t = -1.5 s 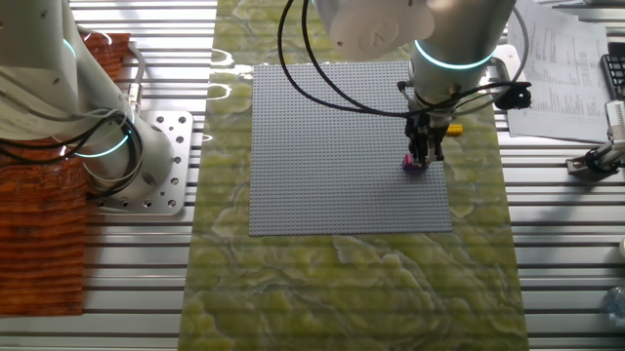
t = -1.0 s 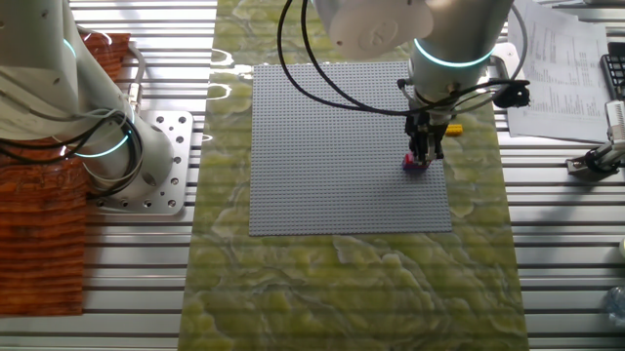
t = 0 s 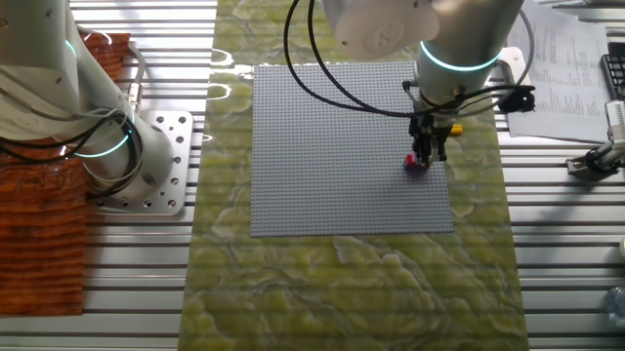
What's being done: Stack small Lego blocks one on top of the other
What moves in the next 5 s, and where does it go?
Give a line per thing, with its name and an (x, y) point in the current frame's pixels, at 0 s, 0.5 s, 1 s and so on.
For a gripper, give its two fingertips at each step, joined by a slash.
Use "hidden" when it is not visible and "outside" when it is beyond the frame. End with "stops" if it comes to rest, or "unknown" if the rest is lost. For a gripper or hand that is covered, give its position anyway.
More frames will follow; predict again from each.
gripper: (421, 153)/(422, 158) (423, 154)/(424, 159) (424, 153)/(425, 159) (424, 154)/(425, 160) (424, 154)/(425, 160) (423, 157)/(424, 166) (422, 146)/(425, 163) (420, 134)/(421, 145) (421, 148)/(421, 148) (424, 154)/(424, 154) (424, 156)/(424, 156)

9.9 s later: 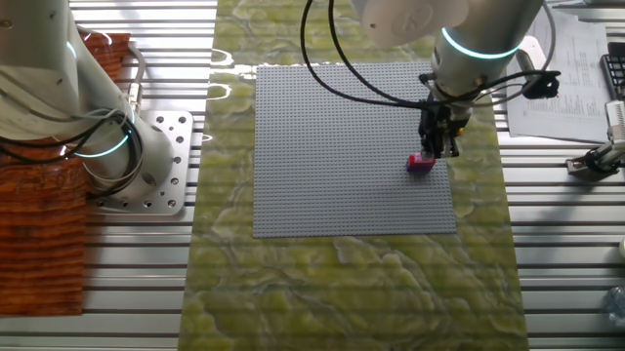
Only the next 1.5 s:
gripper: (427, 153)/(427, 153) (425, 131)/(425, 131) (416, 123)/(416, 123) (403, 123)/(403, 123)

